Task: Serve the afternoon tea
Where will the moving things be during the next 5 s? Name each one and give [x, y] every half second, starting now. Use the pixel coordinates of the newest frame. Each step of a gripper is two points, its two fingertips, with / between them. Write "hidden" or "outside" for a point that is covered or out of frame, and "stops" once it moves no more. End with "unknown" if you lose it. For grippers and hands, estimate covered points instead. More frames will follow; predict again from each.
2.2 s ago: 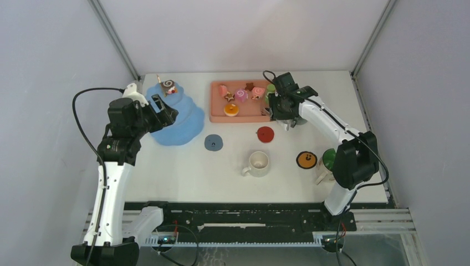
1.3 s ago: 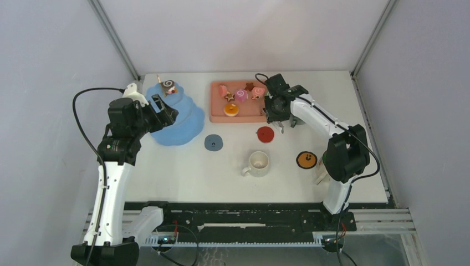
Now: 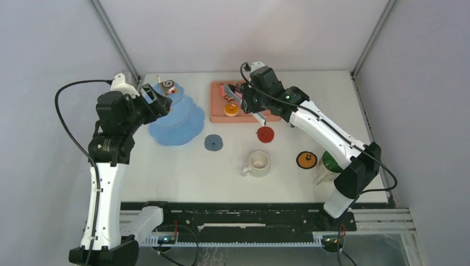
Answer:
metal serving tongs: [245, 104] [200, 102] [191, 106] [184, 110] [184, 112] [184, 112] [187, 114] [214, 117] [254, 116] [273, 112] [274, 109]
dark round cookie: [231, 88] [174, 82] [167, 87] [161, 93] [162, 97] [161, 99] [160, 100] [159, 101] [159, 101] hidden hidden
robot's left gripper: [154, 106]/[170, 100] [135, 110]/[151, 98] [131, 108]/[147, 95] [131, 108]/[147, 95] [131, 108]/[147, 95] [131, 108]/[147, 95] [132, 107]/[148, 95] [132, 107]/[148, 95] [148, 111]/[165, 103] [164, 114]/[182, 110] [167, 114]/[185, 110]
robot's right gripper: [242, 107]/[251, 104] [200, 108]/[208, 103] [186, 114]/[194, 109] [182, 114]/[189, 110] [183, 118]/[191, 114] [182, 118]/[191, 113] [182, 119]/[191, 114] [210, 126]/[212, 125] [260, 112]/[264, 112] [271, 119]/[277, 120] [270, 112]/[278, 113]

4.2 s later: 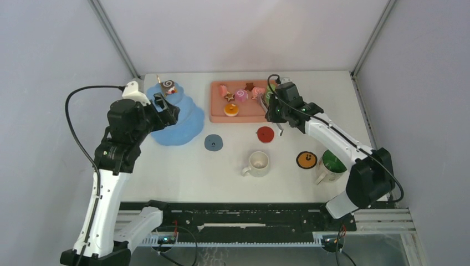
metal serving tongs: [272, 114] [274, 111] [275, 107] [273, 108] [273, 109] [274, 108] [273, 106] [274, 108] [273, 111] [246, 109] [222, 121]
green swirl roll cake: [270, 97] [270, 96] [270, 96] hidden hidden hidden hidden [268, 92] [261, 90] [222, 84] [196, 102]
robot's left gripper: [160, 113]/[178, 108] [166, 114]/[184, 110] [167, 114]/[185, 110] [168, 114]/[186, 111] [168, 114]/[186, 111] [168, 114]/[186, 111] [168, 114]/[186, 111] [168, 114]/[186, 111] [162, 114]/[181, 111] [135, 112]/[156, 104] [133, 115]/[153, 106]
robot's right gripper: [267, 116]/[272, 117] [272, 116]/[278, 116] [270, 112]/[279, 113] [269, 113]/[278, 114] [269, 113]/[277, 114] [267, 113]/[277, 115] [270, 111]/[277, 112] [274, 111]/[275, 111] [272, 113]/[274, 113] [245, 111]/[247, 110] [221, 124]/[223, 123]

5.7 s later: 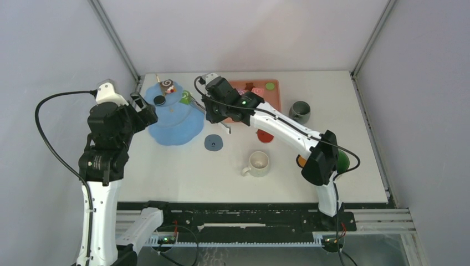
metal serving tongs: [208, 115] [202, 113] [198, 117] [198, 116] [223, 114] [249, 111] [271, 109] [271, 109] [271, 108] [268, 106] [265, 104]
green swirl roll cake: [186, 98] [183, 100] [177, 106] stops
robot's right gripper: [209, 117]/[211, 116] [203, 113]/[205, 112] [199, 117]/[202, 116] [198, 117]/[203, 115] [205, 120]/[211, 118] [240, 117]/[246, 115] [266, 114]/[275, 113] [256, 110]/[264, 110] [265, 112]/[274, 113] [264, 110]/[273, 111] [257, 105]/[267, 106]

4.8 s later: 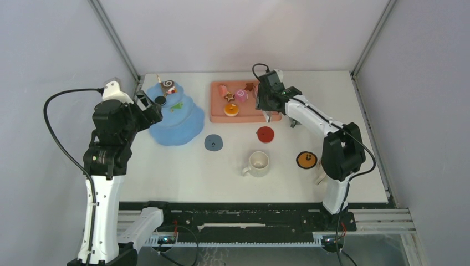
metal serving tongs: [265, 104] [264, 104] [263, 105] [263, 106] [244, 115] [214, 126] [192, 128] [184, 127] [183, 124] [184, 124] [191, 127]
coral pink swirl roll cake: [260, 91] [260, 92] [259, 92] [254, 90] [225, 97] [186, 111] [166, 117] [159, 117] [158, 114] stops
robot's right gripper: [259, 106]/[269, 107] [260, 107]/[270, 108] [263, 108]/[266, 108] [265, 111]/[266, 111] [246, 113]/[248, 112] [209, 132]/[212, 131] [188, 136]/[191, 134] [180, 126]/[183, 124] [184, 125]/[187, 123] [182, 124]/[185, 122] [182, 129]/[189, 126]

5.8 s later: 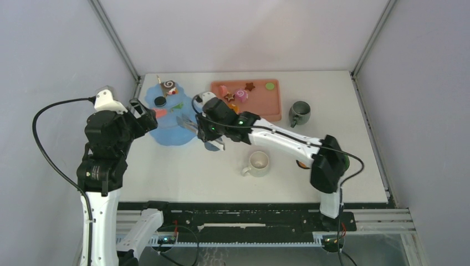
metal serving tongs: [202, 132] [236, 121] [253, 114] [251, 109] [251, 109] [245, 110] [226, 117] [207, 124] [196, 127] [200, 126] [214, 125]
magenta swirl roll cake: [241, 96] hidden [241, 96] [241, 95] [241, 92] [229, 88] [205, 98] [182, 108] [170, 113] stops
robot's left gripper: [133, 119]/[153, 111] [140, 116]/[160, 109] [168, 116]/[187, 113] [166, 116]/[186, 113] [164, 116]/[184, 113] [146, 118]/[168, 113] [131, 122]/[152, 113] stops
robot's right gripper: [200, 135]/[206, 132] [250, 115]/[257, 114] [252, 118]/[260, 118] [248, 113]/[255, 113] [253, 113]/[253, 113] [241, 116]/[242, 115] [205, 130]/[208, 128] [202, 135]/[204, 133] [196, 130]/[198, 129] [196, 132]/[202, 127] [215, 127]/[222, 123]

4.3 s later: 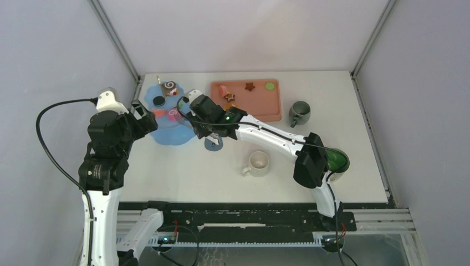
metal serving tongs: [196, 126] [209, 125] [229, 122] [251, 118] [250, 118] [250, 115] [254, 113] [254, 112] stops
orange round tart: [231, 109] hidden hidden [231, 109] [231, 108] [231, 105] [234, 101] [235, 100] [235, 100] [238, 97] [240, 96]
robot's right gripper: [196, 132]/[202, 128] [203, 130]/[210, 125] [246, 115]/[255, 113] [249, 120]/[258, 118] [247, 121]/[256, 119] [247, 116]/[255, 117] [252, 116]/[260, 118] [251, 112]/[259, 114] [252, 108]/[259, 111] [253, 111]/[256, 112] [261, 109]/[261, 109]

